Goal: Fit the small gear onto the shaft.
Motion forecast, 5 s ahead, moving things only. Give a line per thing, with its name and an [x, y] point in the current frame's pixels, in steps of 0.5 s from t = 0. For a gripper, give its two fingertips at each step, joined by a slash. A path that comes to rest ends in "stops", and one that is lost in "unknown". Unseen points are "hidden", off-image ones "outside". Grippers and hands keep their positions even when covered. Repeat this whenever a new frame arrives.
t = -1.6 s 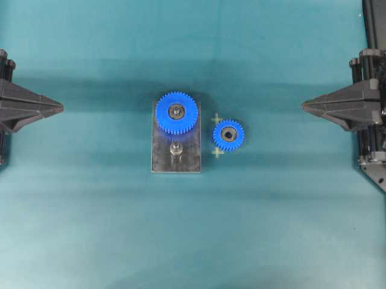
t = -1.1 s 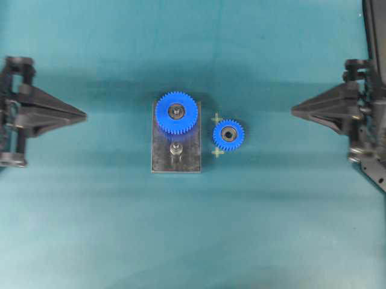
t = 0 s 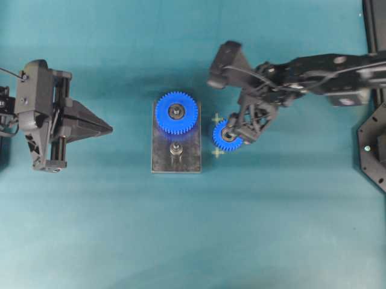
small blue gear: [229, 135] [229, 135] [229, 135] [229, 135] [213, 135] [195, 139] [177, 145] stops
right gripper: [229, 131]/[227, 134] [229, 132]/[227, 135] [229, 132]/[227, 136] [229, 132]/[227, 137] [214, 132]/[212, 137] [196, 137]/[194, 142] [178, 142]/[176, 147] [177, 142]/[176, 147] [177, 143]/[175, 147] [176, 140]/[174, 145] [173, 140]/[171, 144]

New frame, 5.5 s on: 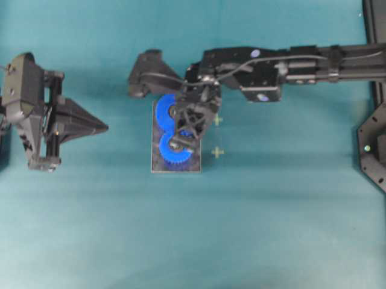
right gripper: [182, 135]/[180, 139] [178, 138]/[176, 142] [174, 139]/[173, 142] [189, 142]/[188, 146] [194, 145]/[193, 149] [190, 145]/[188, 148] [185, 145]/[184, 148] [177, 148]/[175, 151] [172, 144]/[171, 148] [172, 134]/[170, 137] [194, 154]/[192, 158]

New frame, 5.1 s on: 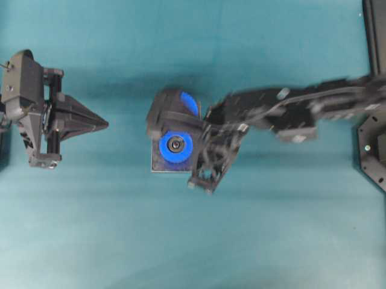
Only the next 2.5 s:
right gripper: [197, 157]/[195, 161] [211, 133]/[210, 137] [223, 126]/[222, 129] [232, 124]/[232, 126] stops

